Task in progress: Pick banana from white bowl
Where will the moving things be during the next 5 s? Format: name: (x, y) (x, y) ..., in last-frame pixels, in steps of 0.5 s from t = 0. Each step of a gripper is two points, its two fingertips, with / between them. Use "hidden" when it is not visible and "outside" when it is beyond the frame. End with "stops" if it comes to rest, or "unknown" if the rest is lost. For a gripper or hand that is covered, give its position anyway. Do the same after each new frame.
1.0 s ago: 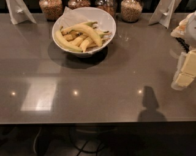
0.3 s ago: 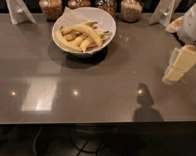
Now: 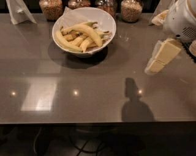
robot gripper: (149, 72)/(153, 22) (127, 61)/(135, 15) (107, 53)/(116, 10) (105, 51)/(114, 9) (99, 49)/(108, 7) (91, 43)/(100, 7) (86, 37)/(92, 14) (85, 37)/(91, 19) (85, 38)/(91, 21) (85, 38)/(90, 23) (85, 37)/(89, 24)

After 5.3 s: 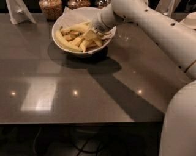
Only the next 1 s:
yellow banana: (89, 32) (89, 29) (88, 25)
robot gripper: (84, 37)/(89, 25) (86, 33)/(90, 24) (85, 28)/(90, 19)

